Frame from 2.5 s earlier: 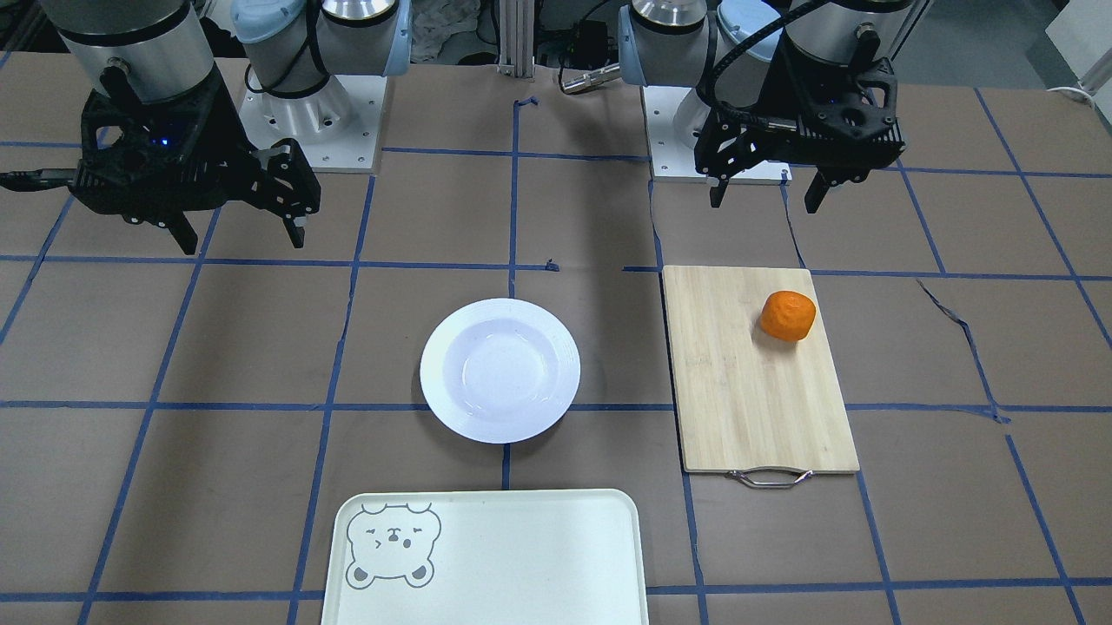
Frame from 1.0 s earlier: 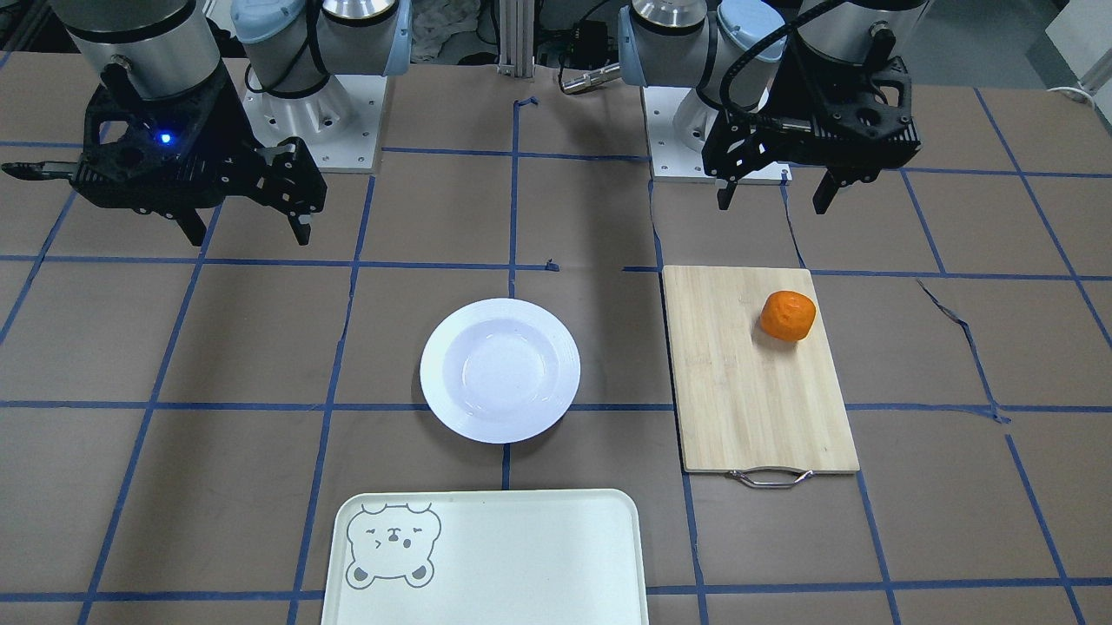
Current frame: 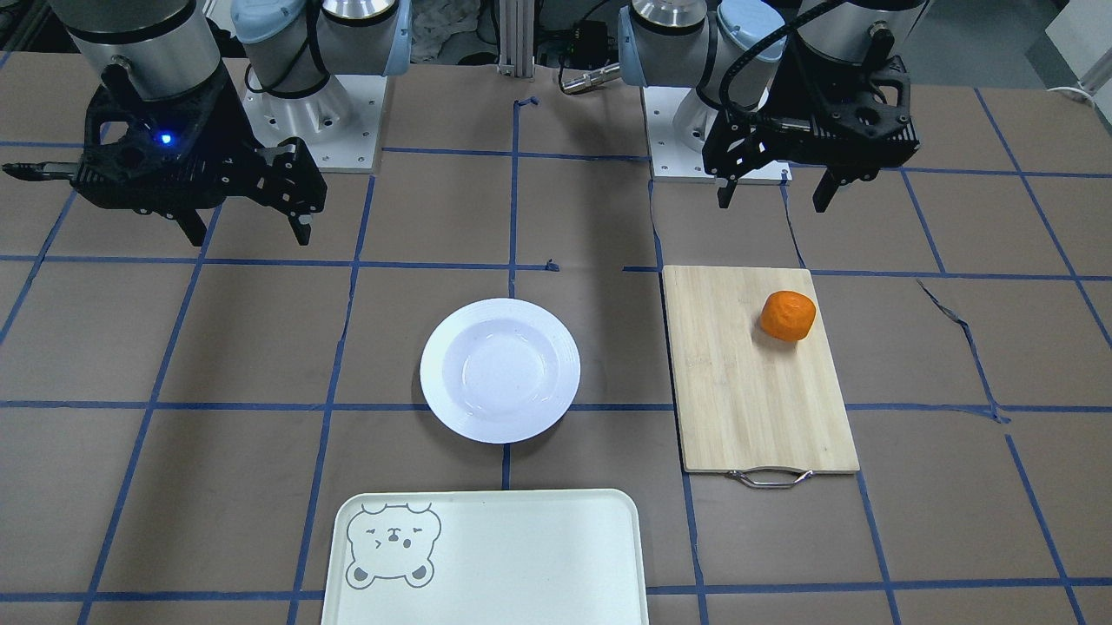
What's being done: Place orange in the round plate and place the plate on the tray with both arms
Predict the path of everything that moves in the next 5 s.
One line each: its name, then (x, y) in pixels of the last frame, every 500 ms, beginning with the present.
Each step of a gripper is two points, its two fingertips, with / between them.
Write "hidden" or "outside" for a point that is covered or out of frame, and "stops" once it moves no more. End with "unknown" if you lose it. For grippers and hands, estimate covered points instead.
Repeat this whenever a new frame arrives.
orange: (787, 316) (787, 316) (787, 316) (787, 316) (785, 318) (771, 330) (757, 343) (709, 352) (609, 354) (509, 356) (499, 355)
robot's left gripper: (814, 205)/(726, 203) (805, 203)/(722, 201) (828, 214)/(760, 214) (833, 255)/(775, 246) (826, 303)/(772, 293) (817, 319)/(770, 310) (813, 338)/(765, 331) (725, 343)/(674, 346) (591, 345)/(544, 356) (530, 348)/(485, 361) (546, 350)/(485, 367)

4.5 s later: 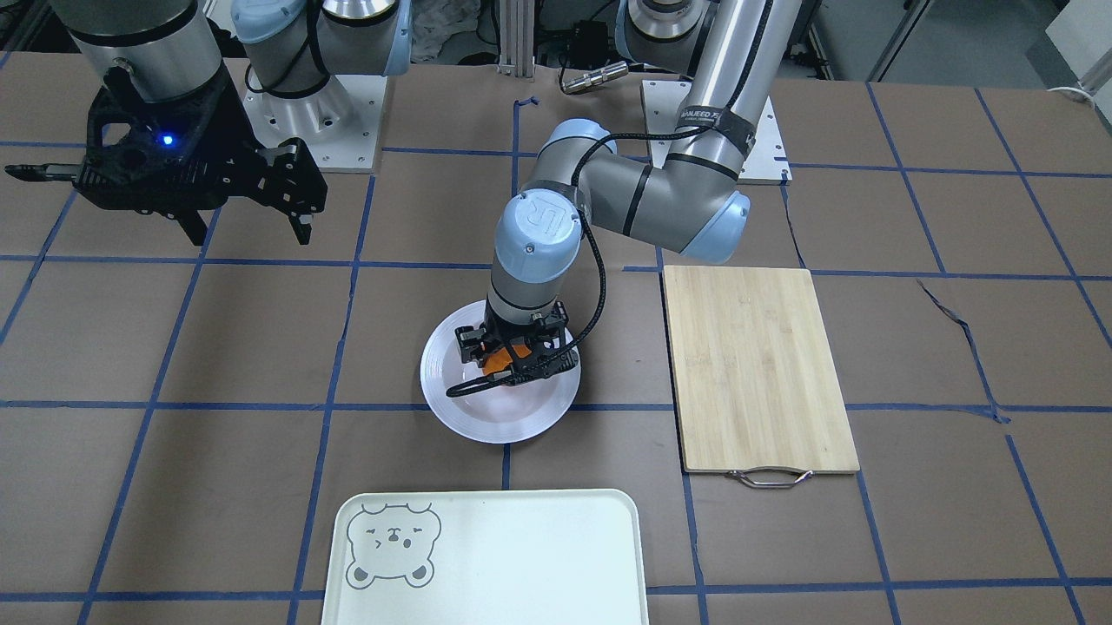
orange: (500, 356) (499, 355) (499, 354) (499, 354) (499, 354) (499, 354) (499, 354) (497, 355) (495, 356) (497, 370) (497, 416)
white round plate: (500, 370) (500, 370) (500, 370) (500, 370) (500, 370) (500, 370) (500, 370) (499, 371) (497, 372) (495, 386) (489, 420)
robot's left gripper: (530, 348)/(483, 361) (549, 350)/(488, 368) (621, 286)/(544, 293) (666, 200)/(583, 200) (684, 196)/(603, 188) (748, 218)/(666, 208) (773, 219)/(689, 210) stops
robot's right gripper: (303, 239)/(209, 240) (314, 254)/(223, 255) (360, 337)/(280, 343) (424, 374)/(362, 382) (455, 378)/(400, 388) (467, 373)/(416, 384) (469, 372)/(424, 382) (466, 374)/(435, 380) (456, 377)/(447, 379) (451, 386)/(447, 387) (442, 411)/(438, 411)

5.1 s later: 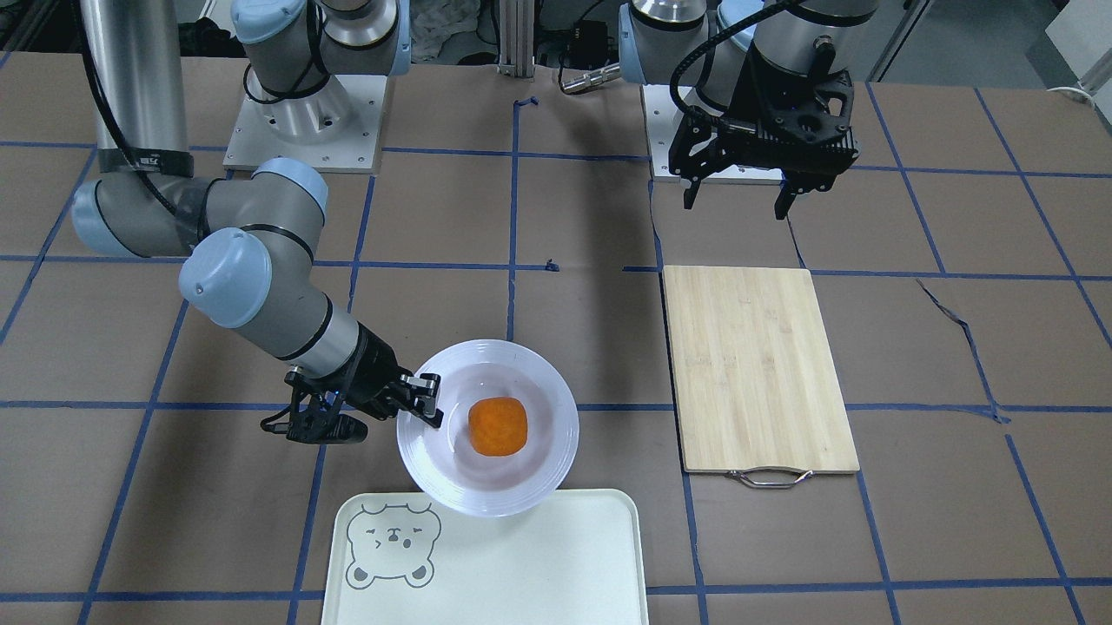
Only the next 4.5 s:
orange: (497, 425) (493, 515) (490, 599) (487, 602) stops
white round plate: (488, 427) (485, 510) (481, 587) (478, 590) (477, 595) stops
robot's right gripper: (440, 419)/(436, 419) (429, 517)/(425, 516) (430, 584)/(425, 583) (426, 586)/(422, 585) (412, 591)/(388, 584) (332, 609)/(282, 593) (267, 475)/(189, 456) (293, 259)/(194, 254) (305, 216)/(206, 216) (311, 240)/(215, 240)

